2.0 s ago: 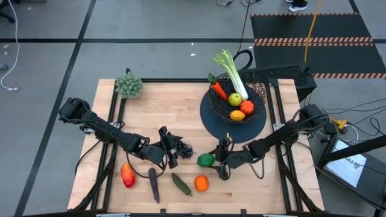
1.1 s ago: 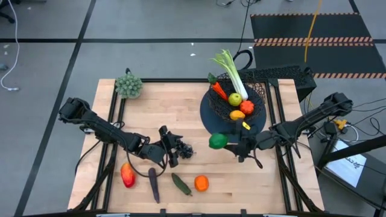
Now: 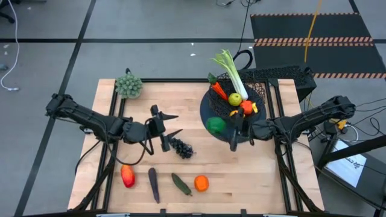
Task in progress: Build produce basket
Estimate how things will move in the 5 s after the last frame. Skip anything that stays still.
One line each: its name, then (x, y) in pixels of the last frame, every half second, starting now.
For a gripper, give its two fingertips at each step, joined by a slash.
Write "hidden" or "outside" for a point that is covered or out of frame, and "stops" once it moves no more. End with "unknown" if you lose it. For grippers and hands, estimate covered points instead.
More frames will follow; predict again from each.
green lime: (215, 125) (212, 117) (215, 113) (224, 99) (224, 100) (226, 107) stops
robot's left gripper: (179, 116)/(183, 129) (178, 118)/(181, 130) (177, 118)/(181, 131) (177, 118)/(181, 131) (177, 118)/(181, 130) (176, 120)/(180, 132) (158, 145)/(162, 155) (133, 159)/(142, 163) (118, 169)/(130, 171) (121, 174)/(133, 175) (121, 174)/(135, 175)
robot's right gripper: (216, 131)/(219, 119) (213, 122)/(216, 115) (215, 119)/(218, 111) (221, 104)/(230, 97) (221, 105)/(230, 97) (222, 106)/(230, 97) (225, 112)/(231, 101) stops

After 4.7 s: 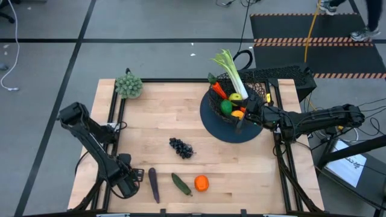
red-orange mango: hidden hidden hidden (157, 141) (177, 134) (197, 127) (206, 125) (208, 124) (209, 125) (217, 124) (220, 125)
robot's left gripper: (120, 175)/(132, 176) (123, 173)/(136, 175) (134, 164)/(145, 167) (158, 121)/(166, 127) (190, 112)/(195, 122) (208, 120)/(211, 131) (209, 118)/(212, 129) (212, 119)/(215, 131) (210, 118)/(214, 134) (193, 114)/(197, 128) (193, 117)/(196, 128)
robot's right gripper: (225, 112)/(231, 101) (225, 112)/(231, 101) (225, 112)/(231, 101) (223, 114)/(229, 102) (211, 128)/(213, 116) (206, 138)/(206, 124) (204, 136)/(205, 121) (204, 133)/(205, 121) (204, 133)/(205, 123) (214, 129)/(217, 118) (217, 137)/(218, 126)

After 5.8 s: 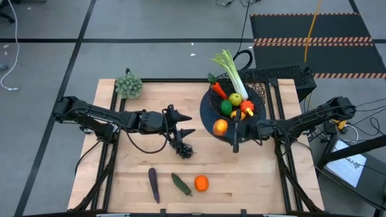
red-orange mango: (220, 128) (221, 118) (224, 103) (227, 89) (229, 82) (227, 85) (228, 87) stops
robot's left gripper: (192, 119)/(195, 130) (192, 119)/(196, 129) (192, 119)/(195, 130) (192, 119)/(195, 130) (192, 121)/(195, 132) (190, 123)/(193, 134) (189, 128)/(191, 140) (188, 151)/(186, 167) (166, 172)/(161, 184) (159, 180)/(152, 187) (158, 180)/(151, 185)
robot's right gripper: (216, 134)/(218, 122) (216, 126)/(217, 117) (217, 109)/(222, 102) (222, 90)/(229, 85) (222, 88)/(230, 84) (222, 97)/(229, 90) (227, 145)/(226, 133) stops

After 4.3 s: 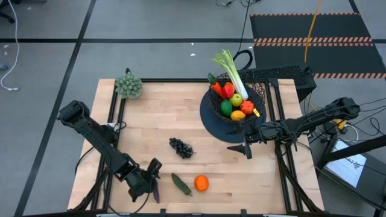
purple eggplant: (154, 184) (154, 184) (160, 182) (174, 164) (188, 146) (198, 136) (203, 139) (205, 140) (206, 141) (207, 140) (212, 140)
robot's left gripper: (160, 178)/(154, 187) (158, 181)/(150, 187) (160, 178)/(156, 182) (171, 165)/(168, 169) (191, 139)/(190, 144) (195, 134)/(195, 139) (202, 135)/(202, 141) (205, 137)/(205, 143) (205, 136)/(206, 146) (201, 135)/(202, 152) (190, 135)/(192, 149)
robot's right gripper: (227, 147)/(226, 134) (227, 147)/(226, 134) (227, 147)/(226, 134) (225, 141)/(225, 128) (216, 145)/(216, 130) (210, 143)/(211, 131) (209, 145)/(209, 136) (210, 142)/(210, 137) (210, 143)/(210, 139) (210, 142)/(210, 138) (217, 138)/(217, 134)

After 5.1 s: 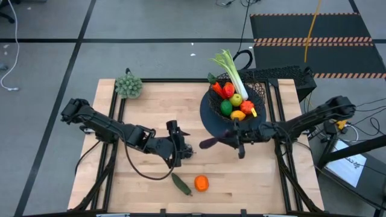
purple eggplant: (213, 141) (215, 142) (216, 142) (222, 123) (229, 104) (236, 97) (243, 97) (249, 97) (251, 97) stops
robot's right gripper: (218, 139)/(218, 136) (220, 141)/(219, 138) (220, 142)/(220, 138) (219, 126)/(219, 123) (224, 104)/(226, 101) (236, 90)/(239, 88) (248, 86)/(251, 84) (249, 89)/(251, 87) (253, 90)/(256, 88) (250, 93)/(258, 89) (244, 103)/(250, 97)

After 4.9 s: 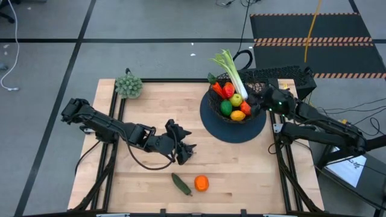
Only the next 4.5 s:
dark green cucumber: (182, 184) (182, 184) (182, 184) (182, 184) (183, 182) (183, 183) (182, 178) (182, 157) (186, 151) (189, 154)
robot's left gripper: (192, 133)/(196, 145) (190, 143)/(193, 156) (188, 169)/(188, 182) (183, 182)/(180, 194) (185, 177)/(182, 188) (184, 180)/(183, 186) (183, 185)/(181, 190) (184, 153)/(184, 160) (188, 148)/(189, 155) (192, 151)/(192, 158)
robot's right gripper: (246, 99)/(252, 94) (244, 112)/(246, 106) (235, 132)/(235, 128) (230, 137)/(230, 132) (229, 137)/(229, 133) (229, 137)/(229, 133) (229, 137)/(229, 133) (229, 136)/(229, 132) (229, 137)/(229, 132) (229, 145)/(228, 140)

